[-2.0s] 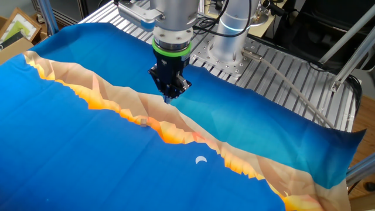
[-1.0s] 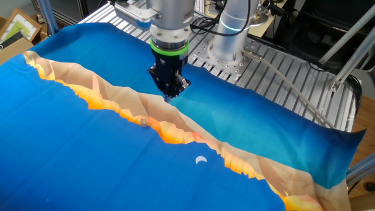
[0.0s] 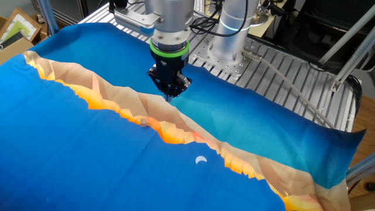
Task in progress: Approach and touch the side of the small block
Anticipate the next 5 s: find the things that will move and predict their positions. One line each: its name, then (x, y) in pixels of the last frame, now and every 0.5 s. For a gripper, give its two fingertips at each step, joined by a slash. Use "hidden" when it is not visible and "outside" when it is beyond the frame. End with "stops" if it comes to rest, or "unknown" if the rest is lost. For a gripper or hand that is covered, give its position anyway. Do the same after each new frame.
gripper: (169, 106)/(169, 106) (169, 109)/(169, 109) (168, 111)/(168, 111) (164, 112)/(164, 112) (163, 114)/(163, 114) (161, 119)/(161, 119) (156, 120)/(156, 120) (152, 122)/(152, 122) (147, 125)/(147, 125) (143, 127)/(143, 127) (142, 130)/(142, 130)

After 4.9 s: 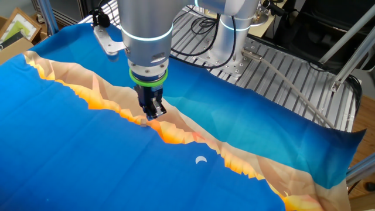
gripper: (143, 127)/(143, 127) (142, 133)/(142, 133) (142, 134)/(142, 134) (142, 134)/(142, 134) (143, 133)/(143, 133) (142, 134)/(142, 134) (143, 132)/(143, 132) (142, 136)/(142, 136) (140, 137)/(140, 137) stops

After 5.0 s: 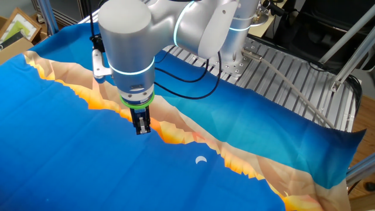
gripper: (138, 139)/(138, 139) (139, 139)/(139, 139) (139, 139)/(139, 139) (139, 140)/(139, 139) (140, 144)/(139, 135) (141, 146)/(139, 131) (143, 147)/(140, 128) (145, 146)/(142, 133) (143, 147)/(142, 141) (141, 145)/(140, 141) (141, 145)/(139, 141)

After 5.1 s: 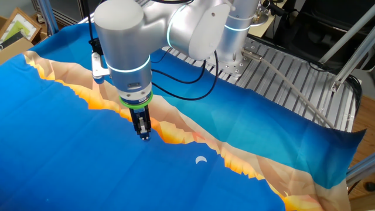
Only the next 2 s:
gripper: (141, 148)/(139, 136) (142, 153)/(138, 129) (147, 153)/(144, 133) (149, 151)/(144, 134) (151, 147)/(147, 136)

